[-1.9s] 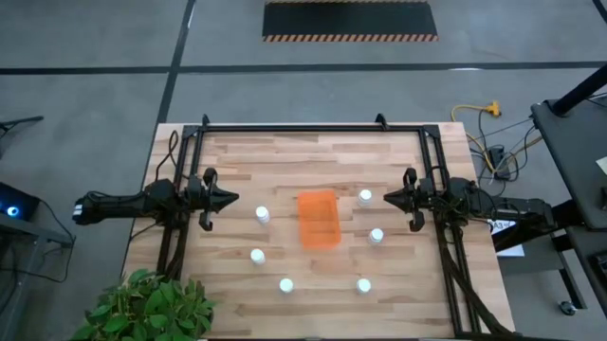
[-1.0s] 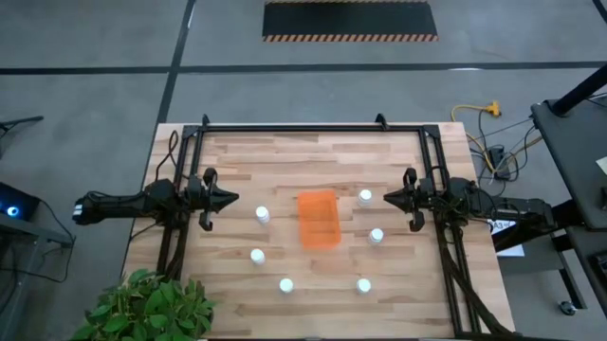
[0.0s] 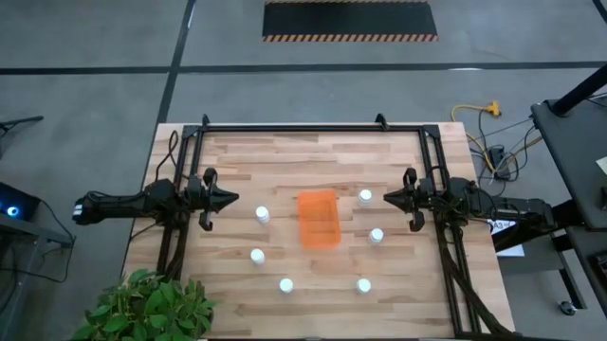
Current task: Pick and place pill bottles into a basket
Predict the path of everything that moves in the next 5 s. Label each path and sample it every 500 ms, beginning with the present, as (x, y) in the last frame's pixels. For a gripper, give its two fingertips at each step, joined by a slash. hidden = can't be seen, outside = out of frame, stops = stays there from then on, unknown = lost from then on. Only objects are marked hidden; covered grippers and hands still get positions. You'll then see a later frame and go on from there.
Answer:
robot's right gripper: (383, 198)/(383, 197) (383, 198)/(383, 197) (384, 196)/(384, 194) (400, 184)/(400, 182) (413, 179)/(412, 177) (412, 179)/(412, 177) (413, 178)/(412, 176) (415, 177)/(415, 175) (454, 158)/(453, 157) (456, 124)/(455, 122) (422, 125)/(422, 123)

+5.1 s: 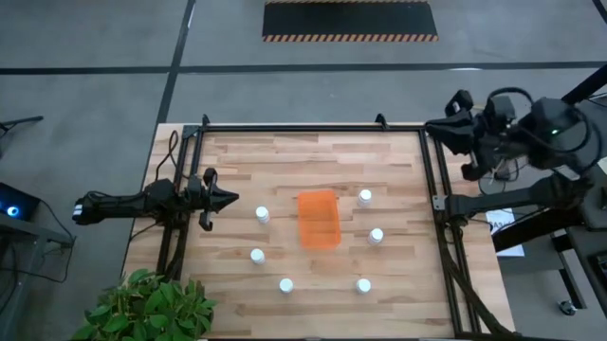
robot's right gripper: (424, 126)/(424, 124) (424, 152)/(424, 150) (412, 175)/(411, 173) (387, 182)/(386, 181) (381, 201)/(379, 193) (389, 212)/(383, 193) (386, 225)/(382, 205) (383, 238)/(378, 218) (379, 240)/(376, 221) (374, 241)/(370, 221) (376, 243)/(371, 224)

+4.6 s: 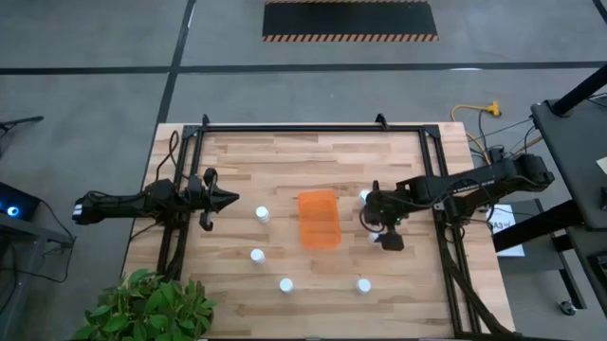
white pill bottle: (376, 237) (376, 237) (376, 237) (376, 237) (375, 236) (375, 235) (374, 231) (365, 227) (343, 227) (331, 229) (327, 231)
robot's right gripper: (375, 242)/(371, 223) (375, 243)/(371, 224) (376, 244)/(371, 225) (376, 245)/(372, 226) (375, 244)/(372, 227) (375, 239)/(373, 231) (373, 239)/(371, 231) (366, 232)/(365, 224) (339, 232)/(336, 223) (333, 233)/(330, 224) (328, 235)/(326, 227)

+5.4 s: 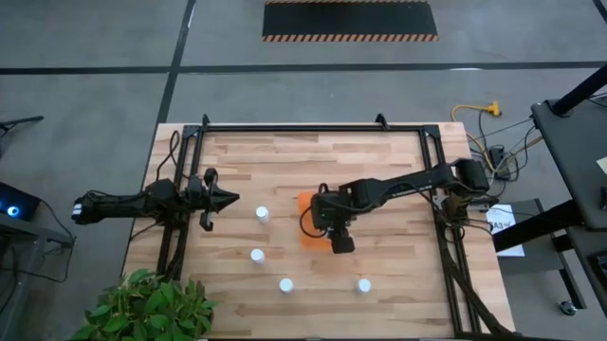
robot's right gripper: (328, 236)/(326, 228) (330, 239)/(328, 231) (332, 239)/(330, 231) (335, 242)/(331, 227) (337, 241)/(332, 226) (340, 235)/(337, 221) (351, 255)/(347, 240) (363, 286)/(358, 269) (360, 294)/(355, 272) (368, 296)/(361, 272) (366, 297)/(359, 274)

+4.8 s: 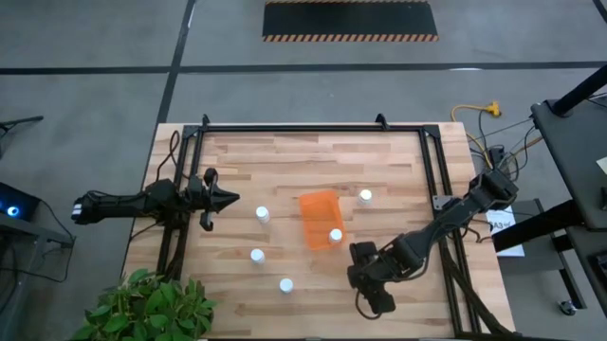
white pill bottle: hidden hidden hidden hidden hidden hidden hidden hidden (340, 207) (335, 212) (329, 214)
robot's right gripper: (365, 298)/(358, 275) (366, 297)/(359, 275) (365, 298)/(358, 276) (364, 293)/(360, 280) (359, 287)/(357, 277) (349, 266)/(348, 257) (351, 246)/(351, 236) (347, 221)/(347, 212) (340, 210)/(339, 202) (336, 216)/(336, 207) (329, 216)/(329, 207)

